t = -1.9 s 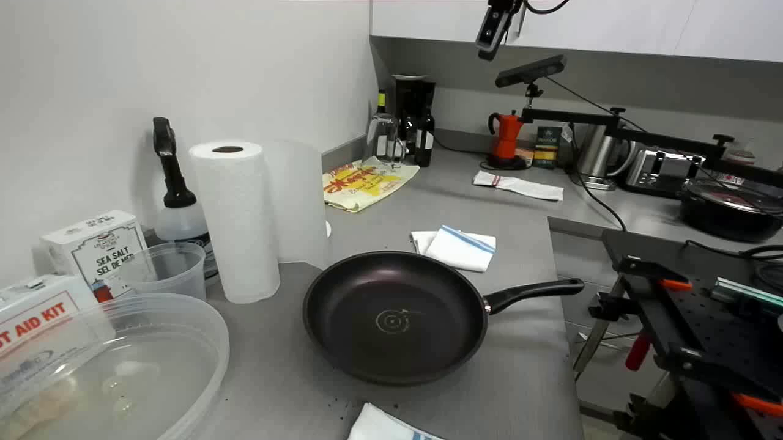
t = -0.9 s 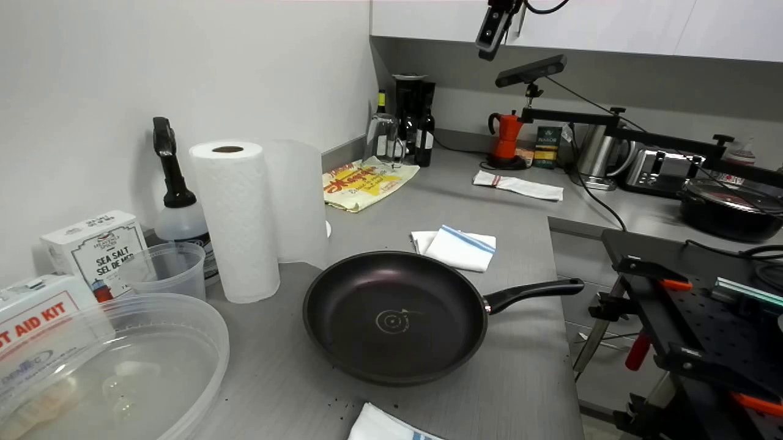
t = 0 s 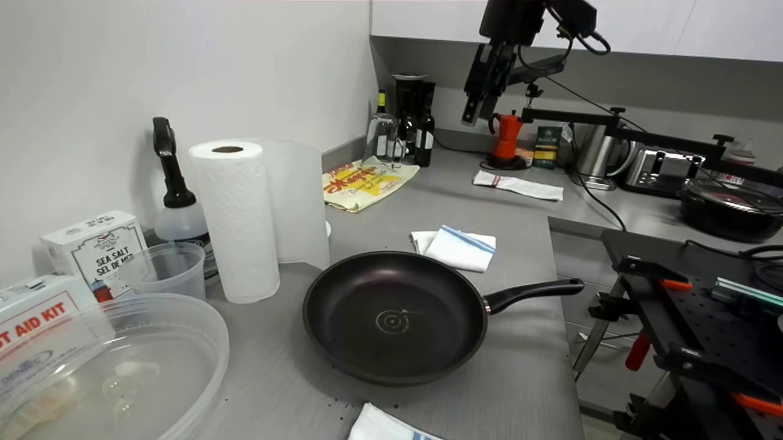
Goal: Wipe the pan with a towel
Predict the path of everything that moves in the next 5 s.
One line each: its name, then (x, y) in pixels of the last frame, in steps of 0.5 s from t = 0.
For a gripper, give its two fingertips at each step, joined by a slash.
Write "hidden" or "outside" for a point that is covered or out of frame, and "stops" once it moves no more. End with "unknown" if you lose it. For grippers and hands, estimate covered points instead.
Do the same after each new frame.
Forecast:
gripper: (482, 118)/(466, 125) (475, 153)/(454, 164) (465, 168)/(443, 178) (468, 187)/(448, 197) (473, 204)/(455, 215) (471, 225)/(454, 237) (464, 232)/(447, 245) (459, 234)/(442, 247) (460, 241)/(446, 251) (455, 245)/(451, 249) (452, 247)/(452, 247)

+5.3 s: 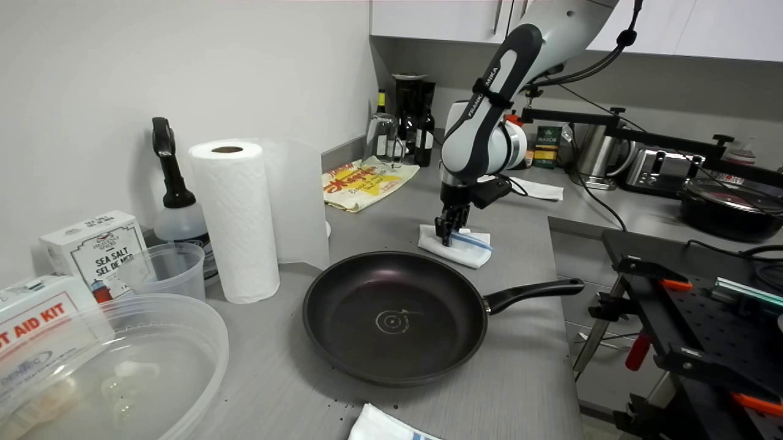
white towel with blue stripe: (456, 244) (456, 244) (456, 244) (450, 236) (434, 210) (415, 181) (399, 158) (396, 158) (401, 171) (407, 185) (414, 196)
gripper: (452, 242)/(447, 246) (452, 237)/(442, 244) (448, 240)/(446, 242) (448, 239)/(446, 241) (431, 201)/(429, 202) (408, 146)/(405, 147) (394, 110)/(391, 111) (395, 117)/(392, 118) (409, 146)/(406, 147) (407, 148)/(405, 149) (410, 151)/(408, 153)

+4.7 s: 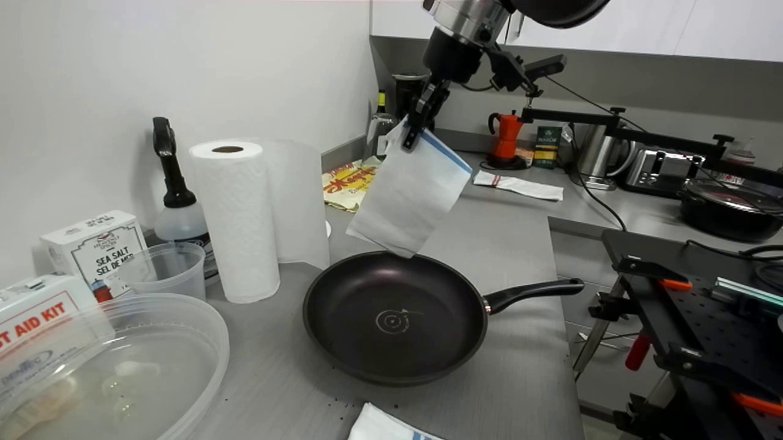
white towel with blue stripe: (410, 191) (417, 203) (420, 229) (425, 250) (429, 268) (425, 281) (417, 286) (413, 284) (408, 281) (404, 289) (399, 307)
gripper: (407, 147)/(405, 149) (413, 157)/(411, 160) (417, 183)/(415, 186) (418, 210)/(417, 214) (424, 232)/(423, 237) (416, 255)/(414, 259) (402, 261)/(399, 265) (397, 259)/(395, 263) (397, 259)/(395, 263) (399, 264)/(397, 268) (401, 286)/(398, 291)

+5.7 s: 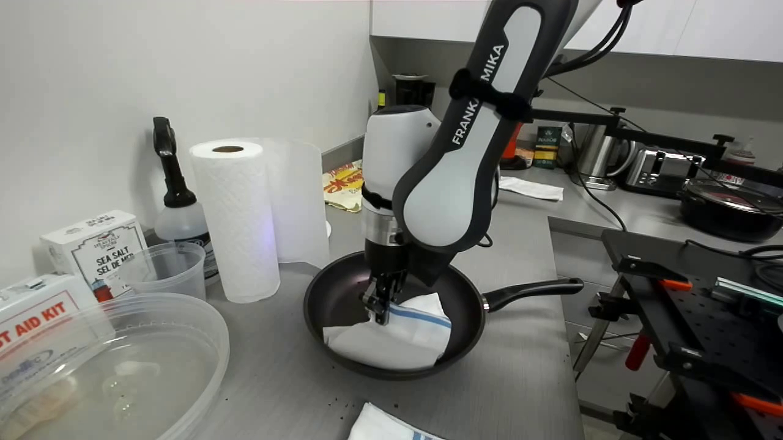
white towel with blue stripe: (393, 335) (390, 342) (386, 349) (377, 342) (376, 297) (387, 237) (400, 186) (412, 151) (423, 150) (432, 166) (442, 183)
gripper: (385, 318)/(382, 322) (384, 332)/(380, 336) (379, 345)/(374, 349) (370, 329)/(364, 331) (365, 269)/(360, 271) (387, 184)/(383, 186) (395, 137)/(392, 139) (408, 111)/(405, 113) (421, 112)/(418, 115) (434, 137)/(432, 139) (442, 150)/(439, 153)

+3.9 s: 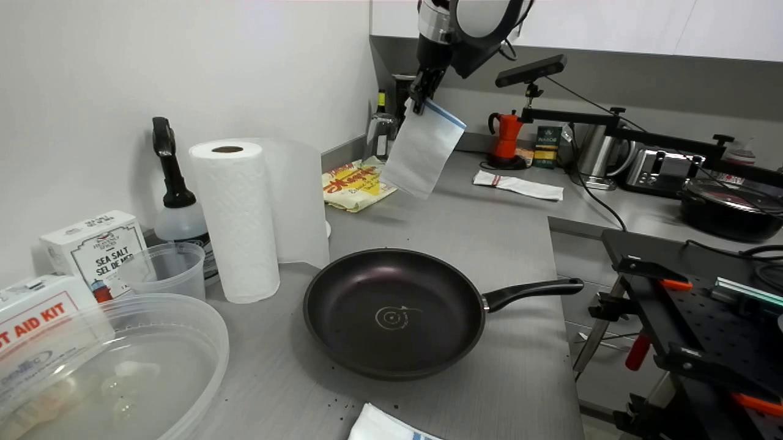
white towel with blue stripe: (422, 148) (431, 164) (440, 181) (445, 202) (446, 225) (447, 237) (447, 241) stops
gripper: (419, 110)/(417, 112) (433, 133)/(430, 136) (441, 148)/(439, 151) (437, 176)/(435, 179) (434, 210)/(432, 213) (438, 218)/(435, 221) (440, 224)/(437, 227) (439, 228)/(436, 231) (437, 231)/(434, 234) (438, 229)/(431, 237) (427, 202)/(410, 218)

